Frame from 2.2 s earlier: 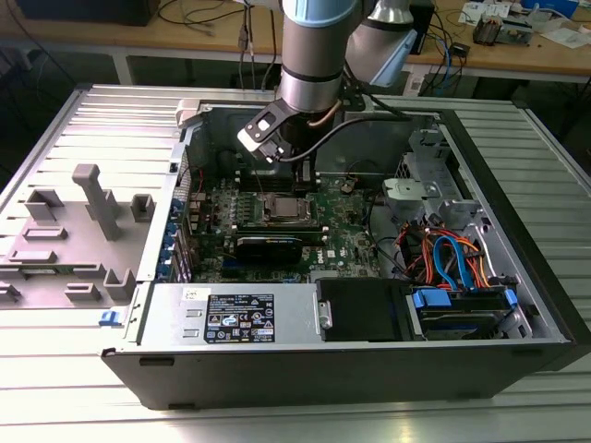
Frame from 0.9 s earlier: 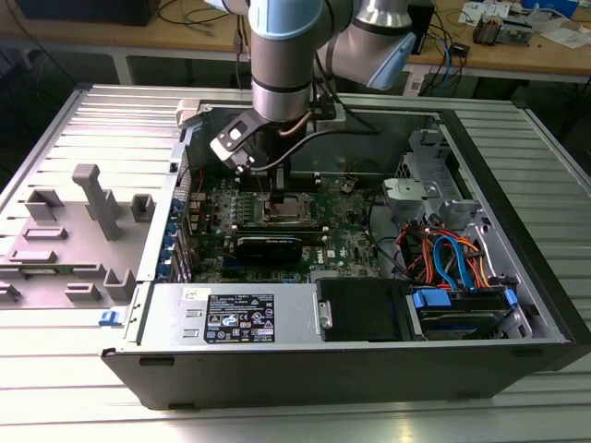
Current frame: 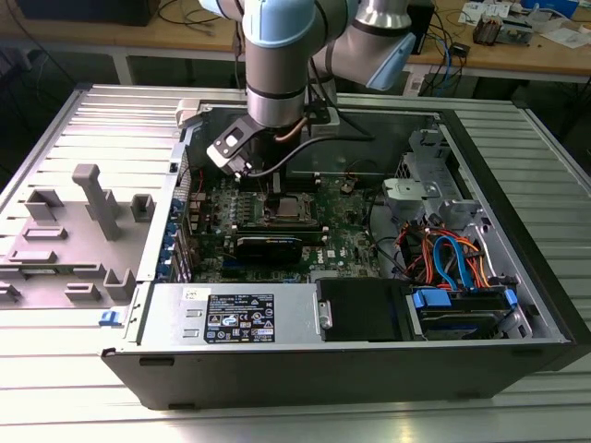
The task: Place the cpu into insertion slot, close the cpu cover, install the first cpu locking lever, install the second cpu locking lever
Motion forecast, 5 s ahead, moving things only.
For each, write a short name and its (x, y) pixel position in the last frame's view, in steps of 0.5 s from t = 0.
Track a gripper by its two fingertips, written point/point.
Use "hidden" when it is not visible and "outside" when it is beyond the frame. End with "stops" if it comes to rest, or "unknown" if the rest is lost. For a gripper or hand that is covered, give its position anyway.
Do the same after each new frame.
metal CPU socket cover: (269, 204) (269, 204) (270, 204) (274, 204) (280, 206) (285, 208) stops
gripper: (273, 205)/(273, 204) (273, 207)/(273, 206) (273, 207)/(273, 207) (275, 206)/(275, 206) (282, 207)/(282, 206) (288, 207)/(288, 207) (289, 205)/(288, 204) stops

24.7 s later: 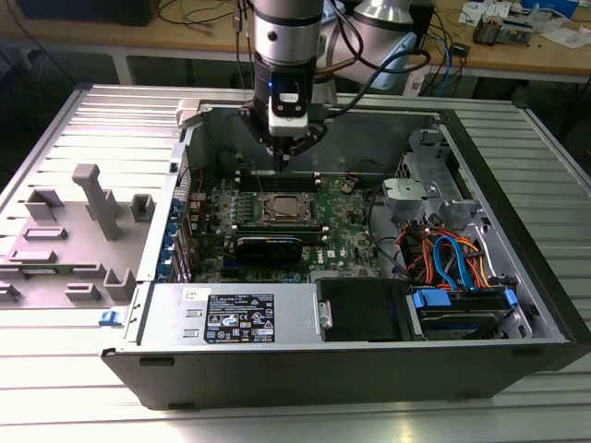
gripper: (280, 169)/(280, 169) (280, 169)/(280, 169) (280, 169)/(279, 169) (277, 170)/(277, 169) (273, 170)/(273, 170) (273, 170)/(272, 170) (272, 171)/(271, 171) (268, 172)/(268, 172) stops

